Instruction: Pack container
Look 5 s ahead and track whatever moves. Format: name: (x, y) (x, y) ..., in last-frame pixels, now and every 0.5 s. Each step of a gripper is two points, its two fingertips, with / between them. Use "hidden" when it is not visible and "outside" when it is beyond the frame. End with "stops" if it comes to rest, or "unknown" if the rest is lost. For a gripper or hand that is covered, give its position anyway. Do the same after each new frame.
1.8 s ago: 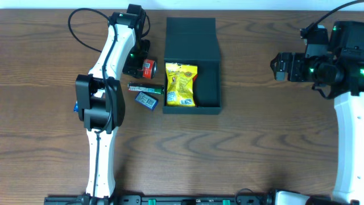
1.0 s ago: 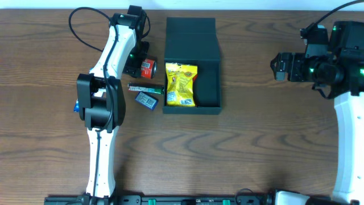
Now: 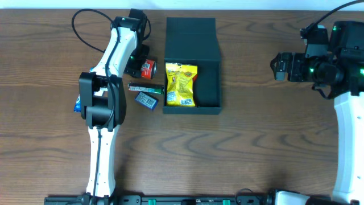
small red can: (144, 68) (144, 70) (145, 57) (175, 52) (199, 77) (208, 91) (206, 93) stops
robot's left gripper: (134, 76)/(141, 60) (134, 75)/(140, 62) (129, 62)/(138, 50) (163, 48)/(178, 41) (189, 70)/(205, 67) (199, 83)/(215, 83) (195, 85)/(218, 85) (178, 70)/(203, 68) (103, 41)/(127, 27) (76, 99)/(95, 83) (137, 113)/(143, 95)
robot's right gripper: (272, 63)/(303, 64) (272, 63)/(303, 64) (273, 59)/(304, 60) (285, 59)/(316, 62) (302, 59)/(335, 65) (302, 59)/(334, 65) (301, 59)/(333, 65) (300, 59)/(333, 65) (301, 59)/(333, 65) (301, 59)/(333, 65) (298, 64)/(329, 70)

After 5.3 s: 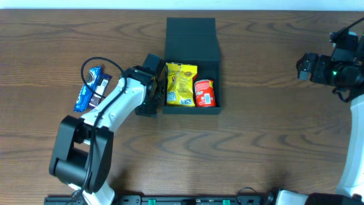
small blue box: hidden (146, 101) (146, 101) (146, 101) (145, 102) (164, 78) (188, 47) (210, 63) (210, 68) hidden hidden
robot's left gripper: (150, 113)/(154, 97) (144, 105)/(150, 91) (142, 109)/(150, 96) (144, 109)/(150, 98) (141, 108)/(147, 100) (137, 82)/(144, 75) (184, 46)/(190, 38) (209, 65)/(215, 57) (208, 72)/(212, 62) (205, 69)/(208, 59) (207, 70)/(209, 61)

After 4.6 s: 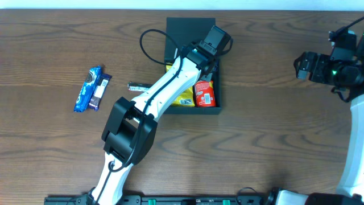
robot's left gripper: (206, 68)/(208, 58) (207, 70)/(209, 60) (209, 72)/(217, 47) (205, 57)/(216, 48) (158, 39)/(158, 39) (101, 66)/(101, 66) (78, 80)/(79, 80) (55, 97)/(83, 92) (68, 88)/(91, 88) (74, 83)/(94, 85) (75, 86)/(94, 88)
robot's right gripper: (295, 62)/(326, 68) (295, 63)/(326, 69) (295, 63)/(325, 69) (295, 63)/(325, 69) (295, 63)/(326, 69) (294, 62)/(324, 69) (285, 68)/(313, 73) (283, 66)/(311, 72) (282, 68)/(310, 74) (282, 70)/(309, 77) (281, 71)/(309, 78)

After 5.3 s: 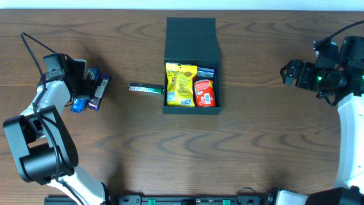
blue Oreo pack: (85, 89) (83, 89) (82, 87) (90, 68) (121, 48) (161, 54) (194, 60) (195, 65) (194, 67) stops
robot's left gripper: (73, 88)/(92, 90) (77, 89)/(89, 90) (78, 88)/(88, 89) (72, 64)/(82, 63) (134, 41)/(141, 44) (184, 36)/(187, 47) (195, 53)/(196, 63) (195, 59)/(195, 68) (194, 62)/(194, 70) (194, 53)/(195, 78) (195, 47)/(195, 48)
robot's right gripper: (281, 71)/(309, 78) (281, 71)/(309, 78) (281, 71)/(309, 78) (282, 69)/(309, 76) (284, 64)/(311, 71) (284, 63)/(312, 70) (284, 64)/(312, 70) (284, 64)/(312, 69) (284, 64)/(312, 69) (283, 65)/(312, 70) (290, 66)/(305, 69)

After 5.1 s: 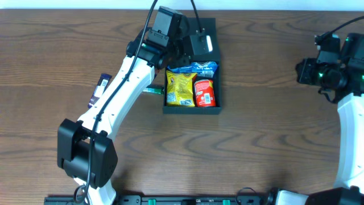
robot's left gripper: (191, 46)/(191, 46) (135, 42)/(136, 42) (133, 48)/(133, 48) (133, 48)/(133, 48) (133, 48)/(133, 48) (127, 44)/(151, 50) (104, 66)/(129, 73) (83, 85)/(108, 89) (81, 84)/(106, 90) (88, 87)/(109, 92) (93, 87)/(107, 91)
robot's right gripper: (297, 66)/(298, 66) (230, 52)/(230, 52) (202, 58)/(202, 58) (205, 62)/(205, 62) (206, 53)/(206, 53) (233, 39)/(233, 39) (244, 47)/(244, 47) (245, 51)/(245, 51) (240, 51)/(240, 51) (232, 54)/(245, 49) (226, 55)/(250, 48)

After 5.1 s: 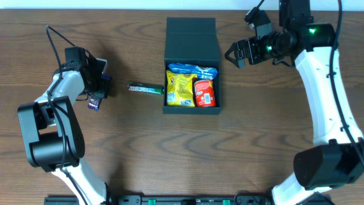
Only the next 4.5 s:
dark purple candy bar: (100, 92) (100, 91) (106, 78) (142, 74) (173, 78) (173, 83) (171, 87) stops
robot's left gripper: (93, 88)/(107, 91) (96, 87)/(104, 89) (98, 86)/(103, 86) (148, 63)/(153, 63) (174, 73)/(179, 73) (171, 79)/(175, 79) (167, 82)/(180, 82) (173, 64)/(185, 64) (135, 60)/(146, 59) (133, 90)/(142, 79)
robot's right gripper: (226, 55)/(250, 48) (226, 55)/(250, 48) (226, 54)/(250, 46) (260, 46)/(285, 44) (266, 46)/(291, 45) (266, 48)/(291, 47) stops

